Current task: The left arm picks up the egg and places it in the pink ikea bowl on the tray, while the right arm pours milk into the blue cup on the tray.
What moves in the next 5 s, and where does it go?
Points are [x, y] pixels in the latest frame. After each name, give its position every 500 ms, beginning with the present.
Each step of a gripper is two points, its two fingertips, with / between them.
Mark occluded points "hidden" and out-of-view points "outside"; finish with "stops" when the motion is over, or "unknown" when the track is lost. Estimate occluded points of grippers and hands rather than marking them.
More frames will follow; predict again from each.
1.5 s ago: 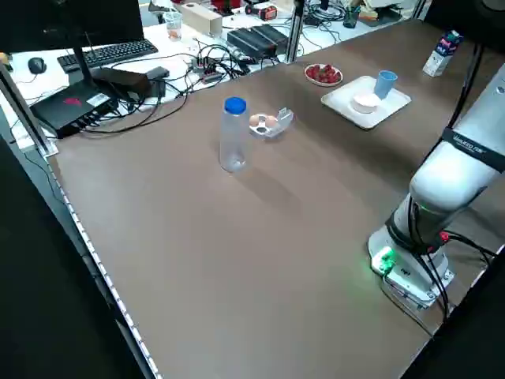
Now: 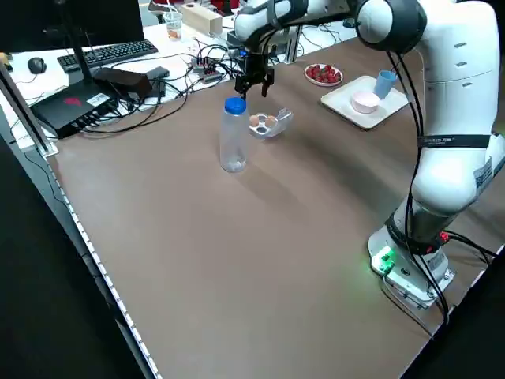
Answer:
brown egg: [254, 121] [254, 121] [254, 121] [254, 121] [254, 120] [255, 120] [255, 119] [256, 114] [257, 109] [279, 98] [321, 82]
left gripper: [244, 98]/[264, 96] [246, 104]/[263, 105] [248, 111]/[262, 113] [249, 117]/[260, 119] [250, 119]/[260, 119] [251, 122]/[260, 118] [251, 123]/[260, 116] [252, 118]/[261, 112] [253, 113]/[262, 107] [275, 102]/[283, 96] [319, 87]/[324, 80]
right gripper: outside outside outside [453, 37]/[470, 41] [450, 39]/[467, 44] [448, 40]/[464, 46] [446, 42]/[462, 48] [444, 43]/[460, 49] [442, 43]/[457, 50] [439, 44]/[455, 51] [438, 45]/[452, 51]

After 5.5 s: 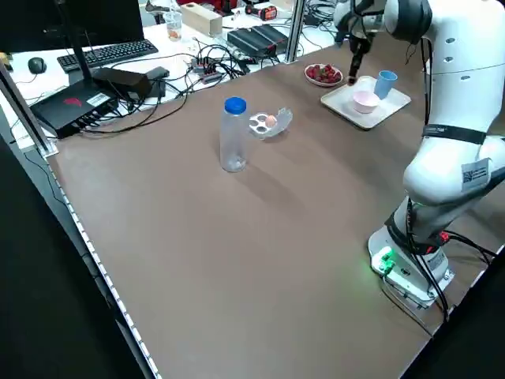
brown egg: [351, 81] [357, 90] [363, 98] stops
blue and white milk carton: [442, 54] [442, 54] [442, 54] [438, 46] [434, 38] [430, 33] [426, 33] [421, 34] [419, 36] [417, 39] [416, 43]
left gripper: [350, 84]/[353, 79] [356, 92]/[359, 86] [362, 99]/[365, 93] [335, 81]/[344, 76] [308, 63]/[323, 59] [289, 47]/[309, 45] [288, 38]/[310, 36] [287, 28]/[311, 27] stops
right gripper: [438, 45]/[452, 51] [438, 45]/[452, 51] [438, 45]/[452, 51] [434, 38]/[448, 45] [429, 31]/[443, 38] [425, 27]/[438, 34] [422, 27]/[431, 36] [419, 28]/[424, 38] [417, 30]/[421, 41] [416, 33]/[420, 45] [415, 36]/[419, 48]

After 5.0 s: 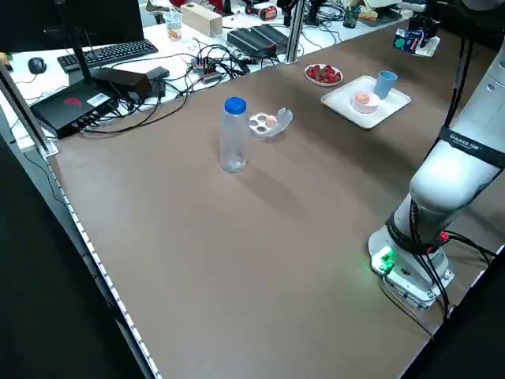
blue and white milk carton: [416, 43] [417, 38] [418, 34] [427, 27] [432, 33] [435, 41] [438, 46] [441, 49] [442, 51] stops
right gripper: [415, 36]/[419, 48] [416, 32]/[421, 43] [417, 28]/[422, 39] [422, 22]/[434, 31] [425, 26]/[441, 32] [429, 32]/[445, 38] [433, 37]/[448, 44] [436, 40]/[451, 47] [436, 43]/[452, 51] [434, 46]/[453, 53] [432, 49]/[454, 56]

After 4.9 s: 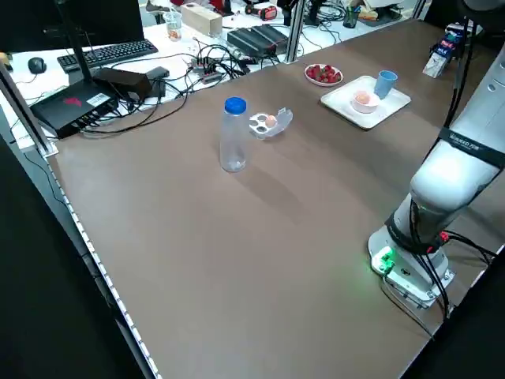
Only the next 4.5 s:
right gripper: [432, 49]/[454, 56] [433, 48]/[455, 55] [434, 46]/[457, 53] [436, 43]/[459, 49] [437, 39]/[461, 45] outside outside outside outside outside

